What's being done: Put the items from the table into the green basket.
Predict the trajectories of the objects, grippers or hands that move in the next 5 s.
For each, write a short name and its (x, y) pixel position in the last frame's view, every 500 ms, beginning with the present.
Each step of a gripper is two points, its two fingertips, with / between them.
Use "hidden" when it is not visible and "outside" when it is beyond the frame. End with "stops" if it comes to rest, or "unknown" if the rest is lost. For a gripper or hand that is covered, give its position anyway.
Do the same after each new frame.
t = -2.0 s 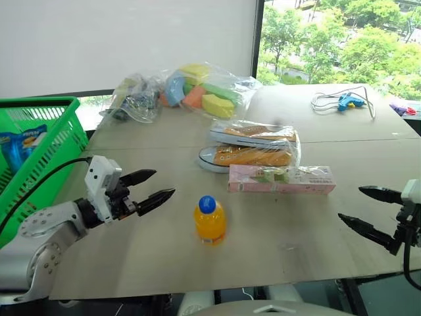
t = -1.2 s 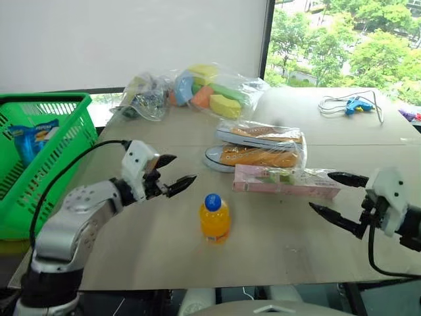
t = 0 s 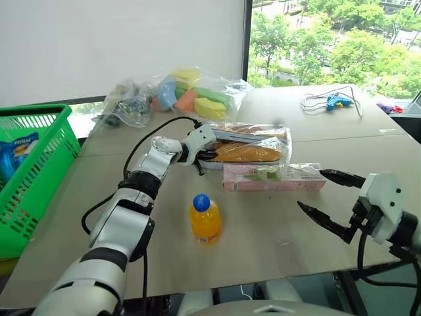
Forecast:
bagged orange sneakers: (242, 147) (237, 143) (249, 144) (241, 142) (233, 140) (199, 137) (135, 139) (139, 139) (138, 141) (136, 142) (134, 144)
orange drink bottle: (205, 220) (203, 223) (212, 218) (208, 219) (205, 221) (202, 222) (209, 220) (216, 217) (213, 216) (209, 213) (205, 210)
long pink box: (274, 178) (272, 178) (282, 180) (278, 179) (273, 178) (272, 177) (278, 178) (286, 181) (284, 180) (282, 179) (280, 179)
bag of colorful foam blocks: (199, 95) (196, 93) (210, 93) (204, 94) (198, 94) (195, 93) (204, 92) (216, 93) (214, 94) (211, 94) (208, 94)
clear bag of gray items: (126, 104) (123, 102) (137, 98) (131, 101) (124, 104) (119, 102) (127, 97) (141, 96) (139, 98) (136, 98) (133, 99)
left gripper: (220, 144)/(218, 155) (151, 87)/(147, 94) (184, 142)/(201, 158) (198, 145)/(209, 160) (212, 148)/(216, 162) (186, 148)/(189, 161) (124, 145)/(128, 159) (136, 163)/(154, 179) (178, 191)/(190, 214) (190, 196)/(203, 217) (201, 200)/(215, 220)
right gripper: (319, 171)/(297, 201) (312, 167)/(291, 197) (305, 165)/(287, 197) (308, 167)/(288, 198) (311, 169)/(290, 199) (302, 162)/(283, 196) (278, 146)/(264, 186) (284, 156)/(272, 194) (294, 167)/(282, 205) (291, 173)/(283, 214) (289, 179)/(283, 224)

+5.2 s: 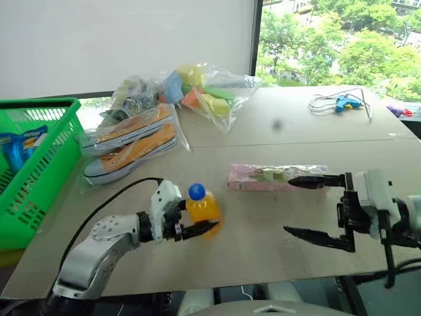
bagged orange sneakers: (134, 144) (148, 137) (162, 130) (162, 130) (143, 136) (110, 152) (87, 162) (91, 159) (135, 136) (160, 128) (158, 129)
orange drink bottle: (203, 209) (111, 159) (10, 122) hidden hidden hidden hidden hidden hidden hidden hidden
long pink box: (279, 178) (290, 183) (299, 187) (300, 188) (288, 182) (267, 178) (247, 170) (208, 141) (66, 69) (28, 113) (26, 151)
bag of colorful foam blocks: (207, 94) (222, 93) (237, 92) (237, 91) (220, 92) (187, 94) (162, 94) (165, 92) (208, 87) (233, 88) (231, 90)
clear bag of gray items: (132, 99) (148, 94) (164, 89) (164, 88) (145, 93) (108, 105) (82, 113) (86, 109) (136, 90) (162, 84) (160, 87)
left gripper: (206, 201)/(220, 221) (113, 151)/(128, 161) (13, 112)/(26, 117) (32, 79)/(66, 82) (185, 129)/(204, 145) (245, 150)/(246, 167) (253, 152)/(250, 168) (207, 131)/(215, 147) (62, 71)/(78, 76) (1, 84)/(23, 87) (109, 101)/(135, 107)
right gripper: (287, 182)/(284, 228) (238, 132)/(228, 172) (183, 90)/(170, 127) (203, 91)/(187, 125) (285, 131)/(266, 159) (326, 162)/(304, 188) (334, 170)/(311, 197) (297, 143)/(277, 173) (201, 88)/(184, 123) (178, 74)/(162, 111) (240, 99)/(221, 126)

